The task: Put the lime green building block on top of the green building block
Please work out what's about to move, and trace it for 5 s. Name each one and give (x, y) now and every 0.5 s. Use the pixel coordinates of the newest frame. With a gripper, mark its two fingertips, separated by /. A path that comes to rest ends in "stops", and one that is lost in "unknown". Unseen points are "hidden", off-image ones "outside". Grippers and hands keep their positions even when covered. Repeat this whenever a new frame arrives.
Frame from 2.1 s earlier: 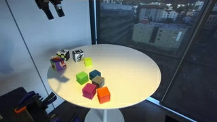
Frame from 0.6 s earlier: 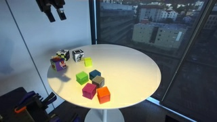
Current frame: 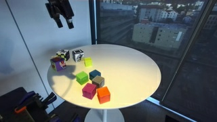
gripper: (71, 29)/(61, 28) (75, 35)/(66, 31) (78, 43)/(70, 38) (81, 48)/(72, 43) (81, 48)/(73, 44) (81, 49)/(72, 44) (82, 51)/(74, 47) (86, 52)/(78, 48) (87, 56)/(80, 52) (88, 58)/(83, 54) (90, 59)/(85, 55)

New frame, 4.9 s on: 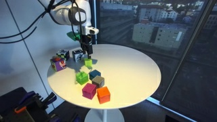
lime green block: (88, 62) (88, 62) (88, 62) (88, 62) (88, 62) (88, 62) (88, 63) (87, 61) (85, 60) (83, 60) (82, 61)
gripper: (89, 58)/(85, 54) (90, 60)/(86, 56) (90, 60)/(87, 56) (90, 60)/(86, 56) (90, 62)/(87, 58) (90, 63)/(87, 60) (89, 64)/(87, 61) (88, 62)/(86, 60) (86, 61)/(83, 59) (84, 61)/(81, 59) (84, 62)/(81, 60)

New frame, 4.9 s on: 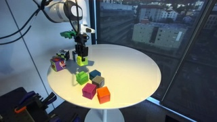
lime green block: (82, 61) (82, 63) (81, 66) (81, 68) (81, 69) (82, 70) stops
gripper: (83, 62)/(80, 60) (84, 64)/(81, 62) (84, 68)/(81, 65) (81, 69)/(78, 66) (82, 70)/(79, 67) (83, 71)/(80, 68) (84, 72)/(81, 69) (83, 73)/(80, 70) (83, 73)/(80, 70) (83, 74)/(78, 69) (83, 69)/(77, 64)

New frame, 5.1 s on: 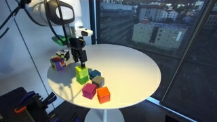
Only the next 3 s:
gripper: (83, 68)/(77, 63) (79, 61)/(72, 57) (74, 51)/(67, 48) (70, 42)/(63, 40) (68, 33)/(61, 32) (67, 28)/(58, 26) (67, 26)/(58, 24)

